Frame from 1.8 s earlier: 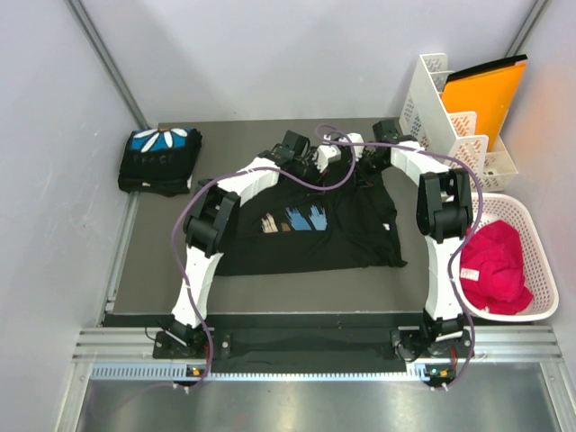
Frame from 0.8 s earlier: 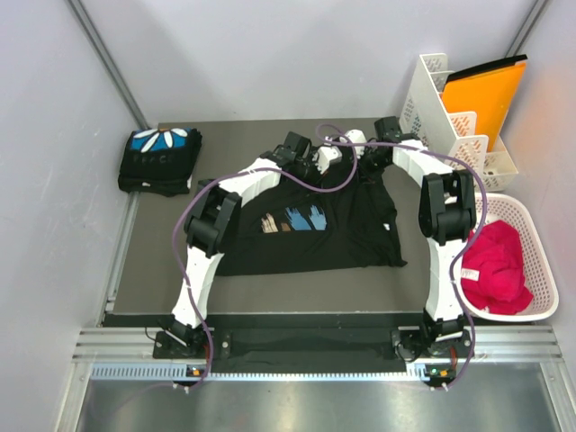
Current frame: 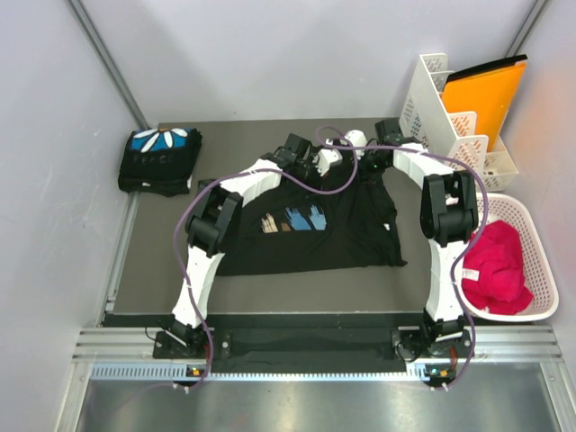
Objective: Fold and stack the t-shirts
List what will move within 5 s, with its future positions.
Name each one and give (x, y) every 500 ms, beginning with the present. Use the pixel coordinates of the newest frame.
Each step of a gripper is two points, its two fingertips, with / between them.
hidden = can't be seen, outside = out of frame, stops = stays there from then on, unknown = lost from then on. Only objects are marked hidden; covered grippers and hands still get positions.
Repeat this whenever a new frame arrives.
robot's left gripper: (321, 193)/(321, 193) (320, 194)/(320, 194) (306, 186)/(311, 194) (280, 165)/(294, 182) (239, 207)/(247, 229) (224, 232)/(226, 255) (221, 234)/(222, 257) (221, 235)/(221, 258) (220, 235)/(221, 258) (217, 235)/(218, 255) (210, 226)/(211, 245)
robot's right gripper: (360, 181)/(360, 181) (359, 179)/(359, 179) (361, 183)/(367, 175) (370, 180)/(379, 169) (395, 236)/(401, 228) (395, 251)/(399, 244) (395, 257)/(398, 251) (392, 268)/(394, 262) (395, 261)/(398, 255) (398, 257)/(398, 257) (399, 249)/(399, 249)

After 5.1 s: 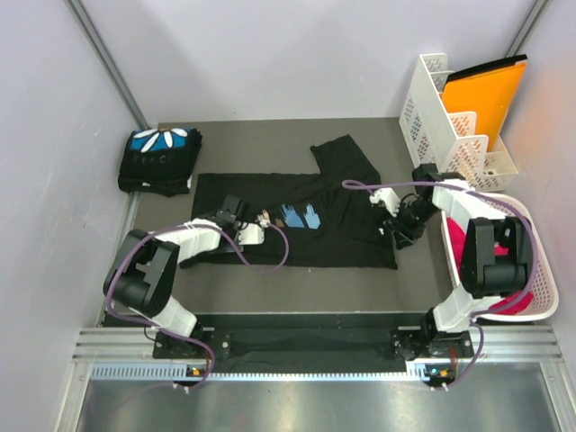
robot's left gripper: (210, 225)/(211, 245) (211, 221)/(215, 244) (217, 220)/(220, 245) (201, 237)/(201, 262) (195, 238)/(195, 263) (195, 241)/(195, 265) (195, 235)/(194, 259) (196, 233)/(196, 254) (198, 249)/(198, 249) (195, 259)/(195, 259) (197, 269)/(197, 269)
robot's right gripper: (398, 248)/(401, 242) (399, 250)/(403, 241) (390, 247)/(392, 234) (392, 272)/(391, 258) (388, 269)/(387, 254) (382, 265)/(380, 252) (382, 274)/(380, 261) (380, 269)/(379, 262) (380, 262)/(380, 262) (386, 261)/(386, 261) (395, 269)/(395, 269)

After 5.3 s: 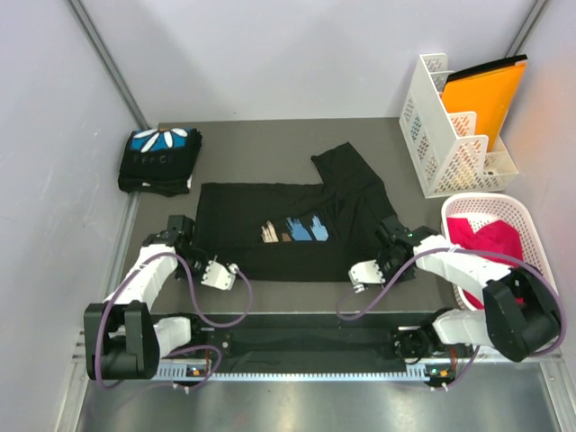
robot's left gripper: (198, 273)/(198, 273) (197, 276)/(194, 282) (193, 226)/(191, 240) (195, 171)/(200, 180) (199, 171)/(203, 178) (205, 178)/(209, 184) (205, 178)/(207, 185) (206, 189)/(207, 196) (205, 193)/(205, 196) (205, 191)/(206, 195) (208, 188)/(209, 192)
robot's right gripper: (397, 276)/(397, 276) (406, 294)/(397, 277) (397, 265)/(392, 243) (378, 177)/(386, 164) (366, 165)/(376, 155) (357, 144)/(370, 138) (347, 143)/(361, 140) (343, 142)/(357, 138) (339, 141)/(354, 140) (341, 147)/(356, 149) (347, 149)/(361, 153)

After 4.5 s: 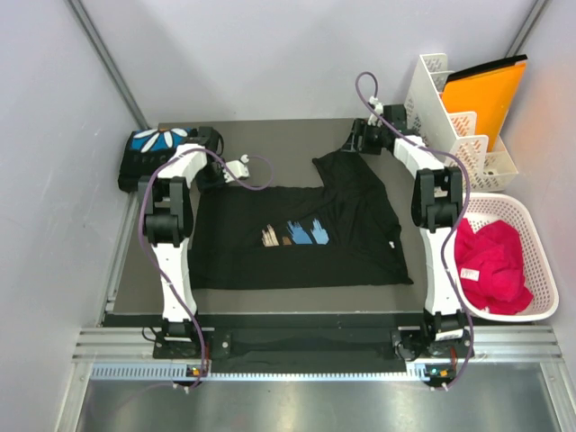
robot's left gripper: (205, 191)/(206, 195) (209, 188)/(210, 192) (211, 187)/(212, 191) (212, 187)/(213, 192) (213, 191)/(214, 196) (211, 196)/(212, 199) (207, 190)/(208, 194) (208, 192)/(208, 192) (208, 189)/(208, 189) (208, 178)/(209, 179) (208, 174)/(211, 189)
robot's right gripper: (343, 149)/(357, 151) (347, 149)/(361, 153) (339, 148)/(353, 152) (339, 149)/(349, 152) (344, 153)/(344, 153) (344, 153)/(344, 153) (346, 155)/(346, 155) (349, 156)/(349, 156) (355, 137)/(355, 137) (362, 132)/(362, 132) (361, 143)/(361, 143)

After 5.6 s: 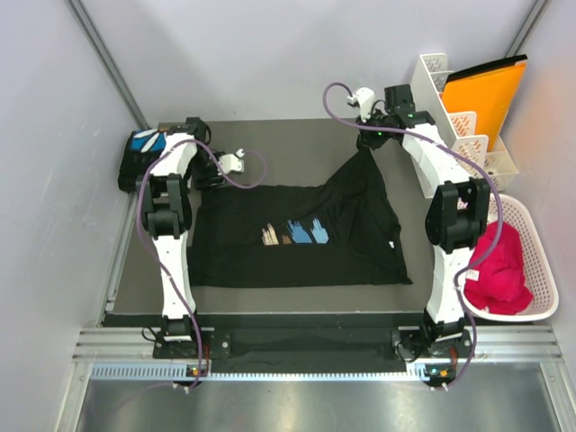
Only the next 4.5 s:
black t-shirt with hand print: (301, 230) (301, 230) (301, 231) (301, 231) (301, 231) (299, 231) (296, 231) (295, 235) (294, 240) (293, 245)
robot's left gripper: (208, 178)/(208, 193) (205, 164)/(207, 180) (206, 175)/(205, 190) (207, 183)/(206, 197) (206, 191)/(206, 194) (206, 193)/(206, 193) (203, 177)/(203, 177) (200, 190)/(200, 190) (195, 200)/(195, 200) (190, 204)/(190, 204)
robot's right gripper: (361, 143)/(361, 143) (358, 144)/(358, 144) (356, 148)/(356, 148) (354, 148)/(354, 148) (353, 149)/(353, 149) (353, 151)/(353, 151) (363, 161)/(363, 161) (385, 181)/(385, 181) (394, 190)/(394, 190) (398, 215)/(398, 215)

